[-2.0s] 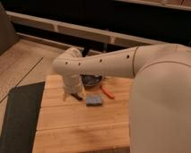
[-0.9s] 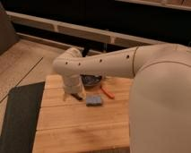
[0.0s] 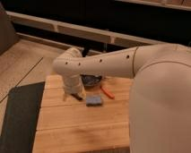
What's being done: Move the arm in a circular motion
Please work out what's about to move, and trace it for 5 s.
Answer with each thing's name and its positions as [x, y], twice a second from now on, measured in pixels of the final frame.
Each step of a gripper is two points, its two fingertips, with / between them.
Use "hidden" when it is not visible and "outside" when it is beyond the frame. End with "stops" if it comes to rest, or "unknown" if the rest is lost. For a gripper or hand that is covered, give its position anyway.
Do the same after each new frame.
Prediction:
robot's right gripper: [66, 101]/[85, 99] [65, 98]/[83, 95] [81, 79]/[97, 77] [83, 75]/[99, 73] [93, 70]/[108, 68] [83, 66]/[98, 63] [70, 76]/[84, 70] [68, 82]/[84, 76] [89, 79]/[106, 77] [95, 71]/[111, 69] [80, 74]/[94, 69]

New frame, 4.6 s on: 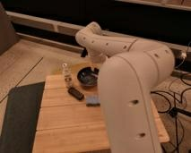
robot's right gripper: [94, 71]/[109, 68] [77, 74]/[92, 70] [62, 81]/[78, 75] [62, 89]/[79, 83] [84, 87]/[102, 84] [96, 76]/[112, 74] [84, 72]/[99, 69] [65, 80]/[81, 73] [60, 92]/[76, 83] [73, 91]/[90, 85] [92, 80]/[109, 78]

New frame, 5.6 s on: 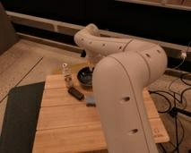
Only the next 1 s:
robot's right gripper: [91, 71]/[107, 68] [73, 75]/[88, 69] [59, 86]/[75, 78]

